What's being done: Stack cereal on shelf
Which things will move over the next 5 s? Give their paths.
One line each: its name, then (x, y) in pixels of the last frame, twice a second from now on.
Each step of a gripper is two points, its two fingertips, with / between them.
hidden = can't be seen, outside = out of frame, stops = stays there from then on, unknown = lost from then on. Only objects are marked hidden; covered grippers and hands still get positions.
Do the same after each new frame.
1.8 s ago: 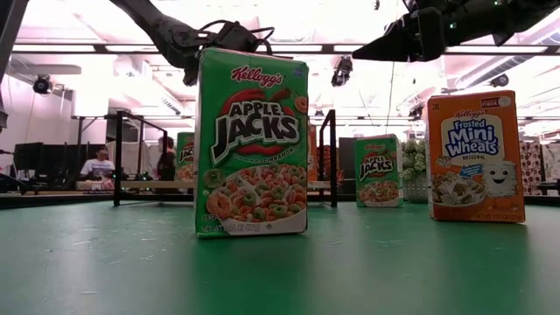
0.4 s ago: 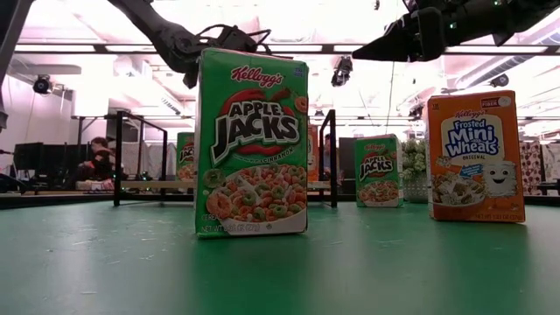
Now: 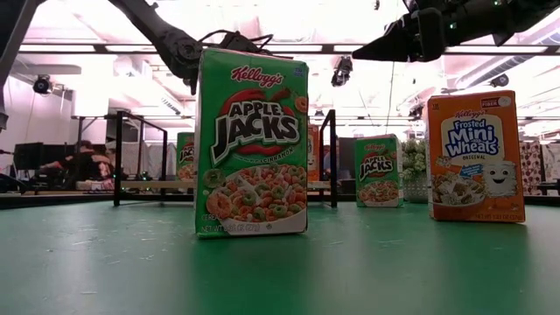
green Apple Jacks cereal box: (251, 144) (251, 144) (251, 144) (251, 144) (251, 144) (251, 144) (251, 144) (251, 144) (252, 143) (253, 141) (236, 133)
robot's left gripper: (282, 138)/(282, 138) (277, 123)/(277, 123) (269, 67)/(269, 67) outside outside (239, 49)/(248, 6) (246, 58)/(252, 18) (249, 87)/(262, 45) (253, 102)/(266, 68) (255, 95)/(262, 77) (232, 49)/(229, 32)
robot's right gripper: (352, 55)/(352, 55) (352, 55)/(352, 55) (352, 56)/(352, 56) (350, 46)/(350, 46) stops

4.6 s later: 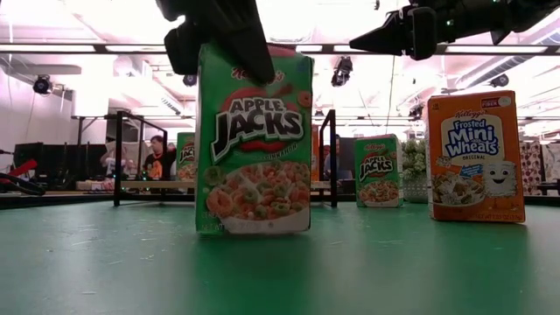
green Apple Jacks cereal box: (254, 140) (232, 131) (209, 122) (191, 130) (184, 151) stops
robot's left gripper: (255, 91)/(262, 73) (218, 53)/(214, 39) (205, 71)/(204, 69) (195, 116)/(194, 114) (190, 132)/(190, 133) (189, 133)/(189, 133) (189, 127)/(189, 127) (203, 108)/(206, 106) (213, 117)/(217, 119) (207, 125)/(209, 128) (205, 125)/(206, 127)

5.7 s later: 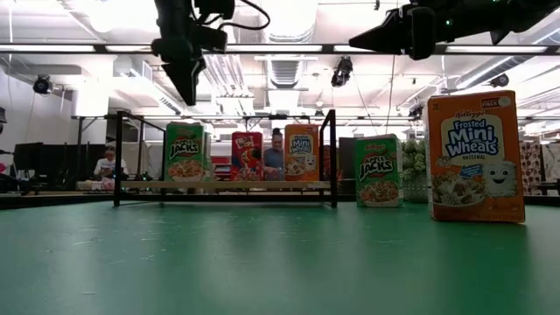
robot's left gripper: (191, 106)/(190, 106) (176, 134)/(175, 136) (178, 135)/(177, 138) (179, 136)/(178, 138) (179, 139)/(178, 142) (203, 112)/(202, 112) (184, 116)/(184, 116) (187, 143)/(187, 143) (182, 152)/(182, 152) stops

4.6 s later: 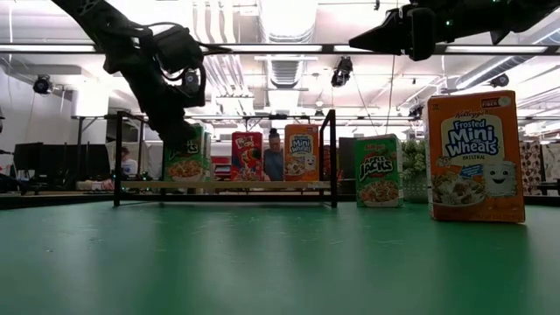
robot's left gripper: (185, 150)/(185, 150) (180, 153)/(180, 153) (182, 151)/(182, 151) (178, 154)/(178, 154) (180, 152)/(180, 152) (181, 151)/(181, 151) (185, 140)/(185, 140) (211, 74)/(211, 74) (197, 22)/(197, 22) (191, 14)/(191, 14) (192, 12)/(192, 12)
robot's right gripper: (349, 43)/(349, 43) (349, 43)/(349, 43) (349, 43)/(349, 43) (349, 43)/(349, 43) (349, 43)/(349, 43) (349, 43)/(349, 43) (349, 43)/(349, 43) (348, 41)/(348, 41) (348, 28)/(348, 29) outside (373, 39)/(373, 40)

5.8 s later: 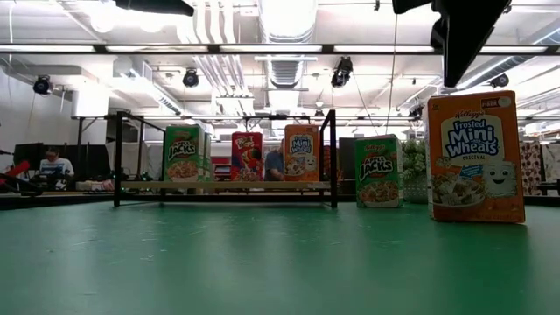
orange Mini Wheats cereal box: (474, 157) (474, 157) (469, 151) (411, 120) (331, 94) (284, 95) (284, 117) (291, 133) (294, 143) (296, 148) (296, 149)
robot's right gripper: (457, 81)/(454, 88) (483, 96)/(469, 104) (487, 121)/(478, 124) (445, 91)/(441, 98) (342, 62)/(341, 69) (294, 74)/(292, 75) (297, 105)/(295, 106) (300, 112)/(298, 113) (302, 126)/(300, 125) (302, 129)/(299, 127) (303, 125)/(301, 123)

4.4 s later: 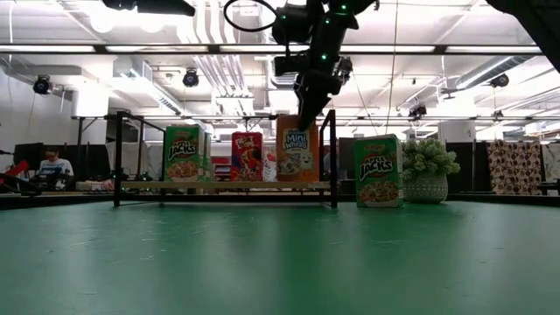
robot's right gripper: (303, 129)/(300, 127) (302, 127)/(300, 125) (301, 106)/(299, 105) (271, 96)/(271, 96) (271, 115)/(271, 115) (276, 117)/(276, 117) (279, 119)/(279, 119) (282, 118)/(282, 118) (283, 118)/(283, 118) (279, 103)/(279, 103) (282, 81)/(282, 81)

